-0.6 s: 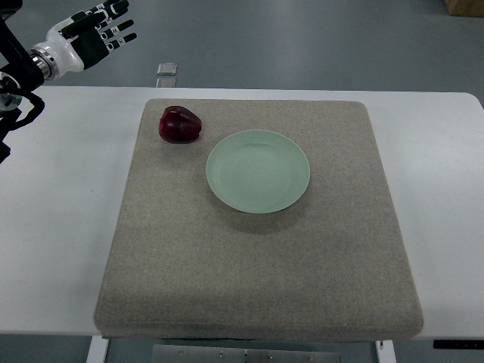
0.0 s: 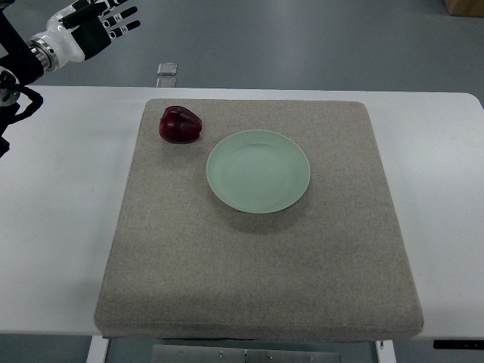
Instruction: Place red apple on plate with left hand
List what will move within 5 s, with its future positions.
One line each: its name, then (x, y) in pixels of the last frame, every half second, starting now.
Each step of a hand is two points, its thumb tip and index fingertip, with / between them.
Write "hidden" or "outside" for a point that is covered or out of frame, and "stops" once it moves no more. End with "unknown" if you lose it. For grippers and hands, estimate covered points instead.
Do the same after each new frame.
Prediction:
dark red apple: (180, 125) (180, 125) (180, 125) (180, 125) (181, 125) (180, 125) (184, 126) (215, 128) (253, 155) (257, 158) (258, 162)
black and white robot hand: (106, 6)/(123, 0) (120, 48)/(142, 25) (135, 90)/(161, 50) (149, 122)/(178, 73) (164, 139)/(190, 92) (174, 149)/(196, 107) (180, 148)/(200, 115) (209, 152)/(234, 118) (244, 177)/(274, 143) (240, 166)/(274, 118) (217, 101)/(226, 39)

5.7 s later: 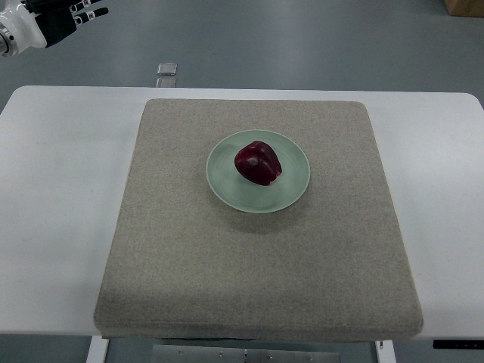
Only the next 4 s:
black and white robot hand: (82, 0)/(92, 0) (53, 2)/(64, 0) (29, 5)/(37, 0) (26, 6)/(33, 0) (34, 10)/(40, 0) (51, 36)/(56, 14) (70, 33)/(78, 10) (90, 29)/(101, 5) (101, 27)/(114, 3)

